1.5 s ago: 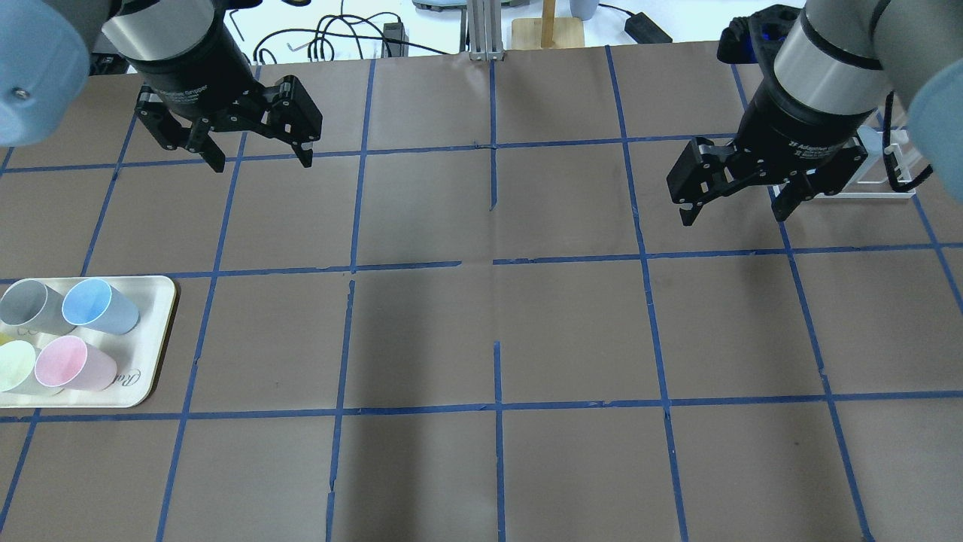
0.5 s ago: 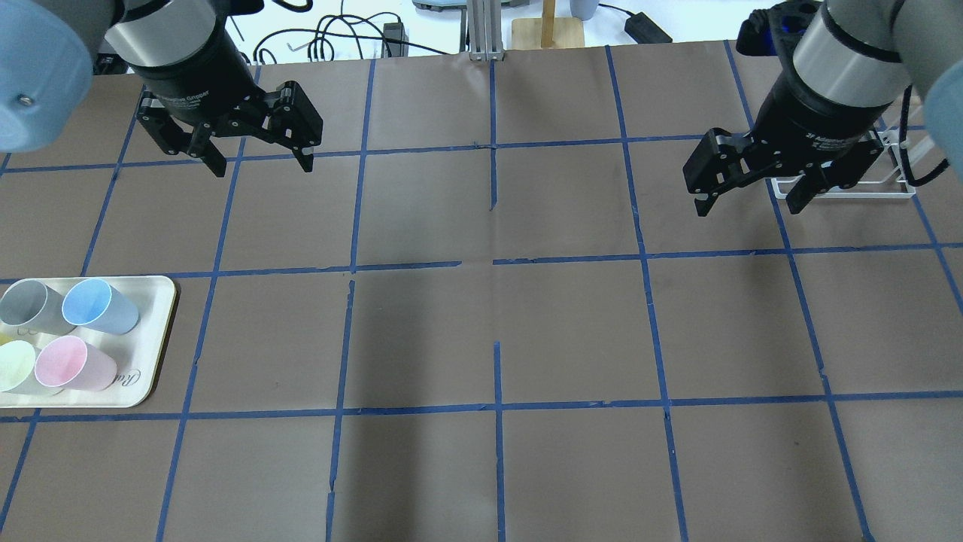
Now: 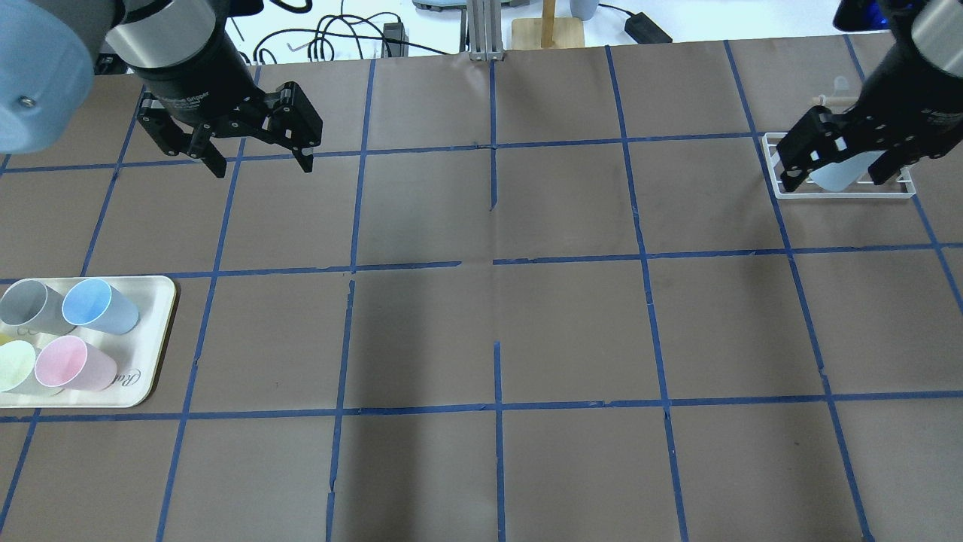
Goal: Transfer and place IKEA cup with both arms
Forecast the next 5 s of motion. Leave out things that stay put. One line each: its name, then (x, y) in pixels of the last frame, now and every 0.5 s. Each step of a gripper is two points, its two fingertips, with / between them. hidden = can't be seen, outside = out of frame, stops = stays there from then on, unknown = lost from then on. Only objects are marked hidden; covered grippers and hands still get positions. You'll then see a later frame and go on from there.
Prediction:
robot's right gripper: (809, 179)/(889, 171) (865, 159)/(934, 142) (870, 161)/(928, 143) (856, 163)/(909, 146) (848, 167)/(900, 151) (839, 164)/(890, 148) (832, 157)/(882, 142) (828, 156)/(878, 140) (828, 153)/(878, 137) (829, 153)/(873, 139) (832, 152)/(869, 141)

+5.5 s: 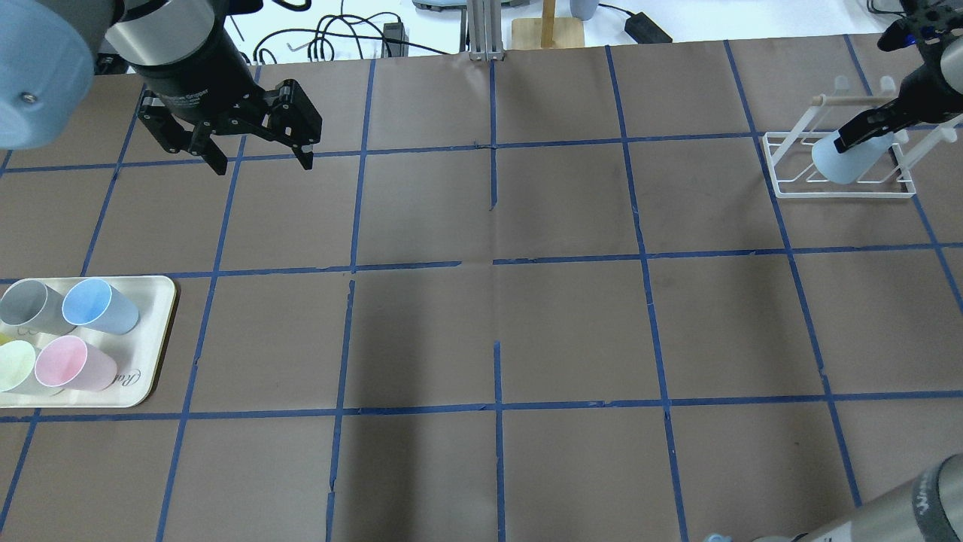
pale blue cup: (850, 154) (838, 154) (826, 154) (814, 154) (695, 134) (594, 112) (536, 92) (516, 99) (510, 91) (504, 83) (498, 83)
robot's left gripper: (227, 170)/(306, 164) (228, 164)/(308, 157) (241, 160)/(319, 150) (243, 163)/(317, 148) (285, 164)/(334, 123) (357, 146)/(370, 78) (432, 135)/(448, 74) (447, 109)/(466, 59) (450, 98)/(469, 51) (463, 100)/(485, 56) (474, 89)/(498, 47)
robot's right gripper: (842, 146)/(880, 134) (857, 140)/(898, 127) (875, 138)/(919, 125) (799, 139)/(835, 141) (698, 112)/(718, 143) (604, 83)/(613, 136) (544, 60)/(549, 121) (523, 67)/(530, 129) (518, 66)/(525, 131) (512, 47)/(517, 116) (508, 46)/(513, 116)

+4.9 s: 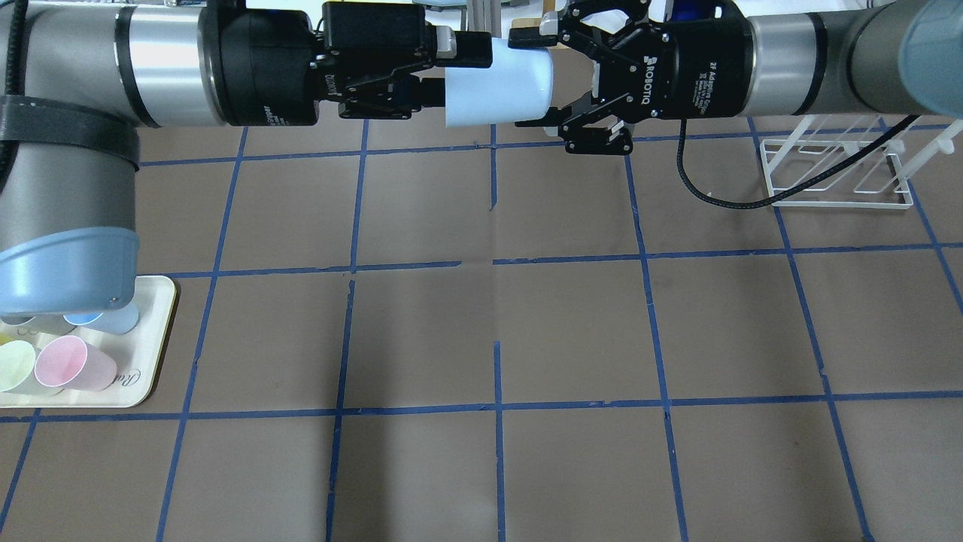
pale blue cup: (498, 83) (498, 81) (498, 81) (499, 77) (501, 65) (480, 68) (422, 86) (365, 104) (232, 165) (92, 231) hidden
robot's left gripper: (474, 91)/(497, 50) (489, 78)/(505, 53) (496, 68)/(503, 57) (499, 59)/(501, 56) (498, 42)/(500, 39) (496, 41)/(497, 39) (462, 40)/(464, 38) (374, 74)/(375, 72) (261, 179)/(263, 178) (116, 233)/(118, 233) outside
robot's right gripper: (508, 46)/(513, 116) (508, 45)/(513, 115) (508, 44)/(513, 115) (508, 41)/(513, 113) (519, 23)/(524, 123) outside/(537, 97) (597, 3)/(606, 109) (659, 110)/(700, 177) (720, 164)/(790, 198) (737, 186)/(819, 192) (710, 203)/(790, 203)

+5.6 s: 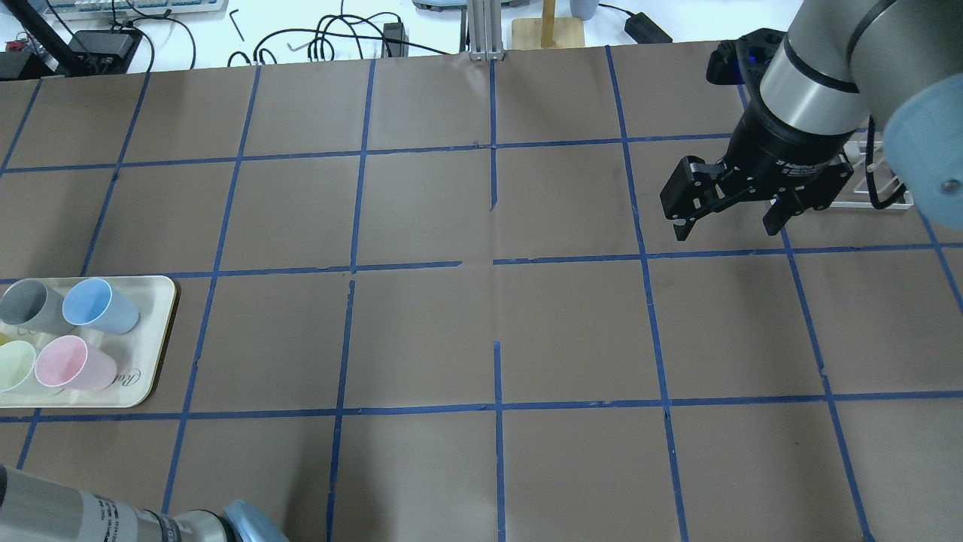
robot's left gripper: outside outside outside outside outside outside outside (70, 180)/(116, 173) (200, 185)/(273, 174) (266, 175)/(341, 168) (258, 164)/(334, 158)
robot's right gripper: (683, 234)/(765, 230) (690, 246)/(776, 240) (697, 243)/(783, 239) (698, 245)/(785, 240) (701, 247)/(788, 242) (703, 260)/(791, 255) (701, 261)/(790, 256) (703, 258)/(791, 254) stops

